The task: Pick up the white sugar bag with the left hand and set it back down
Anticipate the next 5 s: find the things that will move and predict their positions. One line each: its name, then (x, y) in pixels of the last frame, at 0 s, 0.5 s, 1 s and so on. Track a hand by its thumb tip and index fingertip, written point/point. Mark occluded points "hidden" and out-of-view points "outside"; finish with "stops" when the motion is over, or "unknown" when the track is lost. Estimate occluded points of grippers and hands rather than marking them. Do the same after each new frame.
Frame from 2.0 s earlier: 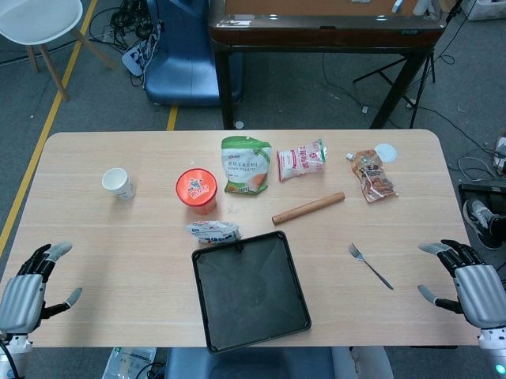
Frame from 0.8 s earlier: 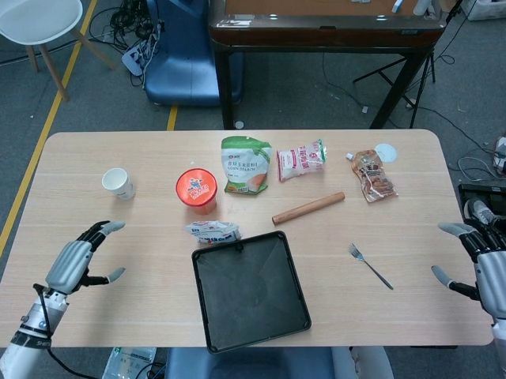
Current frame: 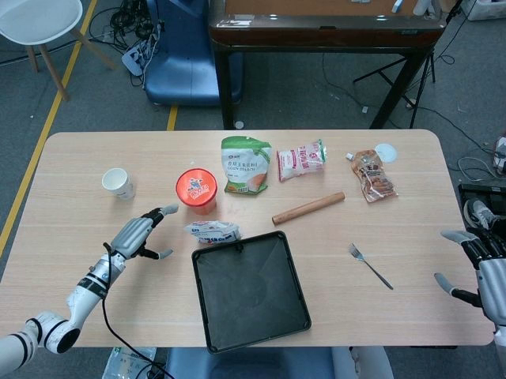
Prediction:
white sugar bag: (214, 232) (214, 232) (214, 232) (214, 232) (213, 232) (211, 230) (201, 226) (200, 237) (201, 248) (199, 253) (202, 259)
left robot hand: (172, 251)/(178, 207) (188, 250)/(196, 211) (198, 250)/(206, 211) (208, 248)/(215, 211) (211, 246)/(218, 212) (210, 241)/(216, 215) (203, 236)/(209, 213) (194, 243)/(204, 223) (192, 250)/(203, 233) (192, 254)/(195, 239) (195, 261)/(192, 249)

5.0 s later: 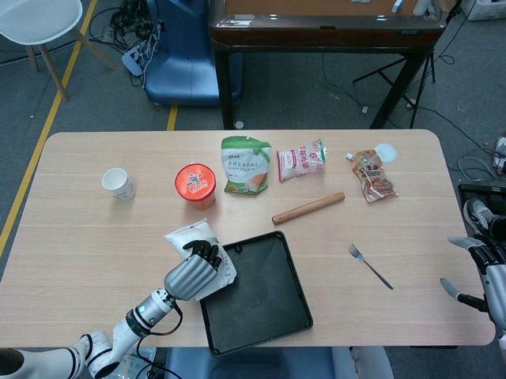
white sugar bag: (202, 259) (193, 253) (199, 250) (204, 241) (202, 230) (208, 231) (217, 233) (219, 235) stops
left robot hand: (195, 261)/(192, 249) (188, 254)/(184, 243) (191, 252)/(193, 237) (198, 246)/(202, 228) (206, 239)/(206, 216) (209, 238)/(210, 215) (217, 242)/(222, 209) (215, 247)/(222, 206) (204, 248)/(211, 202) (168, 240)/(166, 191) (106, 266)/(97, 220)
right robot hand: (441, 279)/(448, 238) (442, 279)/(450, 238) (444, 279)/(452, 238) (444, 279)/(453, 238) (443, 279)/(451, 238) (445, 280)/(454, 239) (450, 280)/(459, 241) (445, 279)/(453, 238) (442, 277)/(450, 237) (436, 276)/(442, 237) (421, 280)/(422, 241)

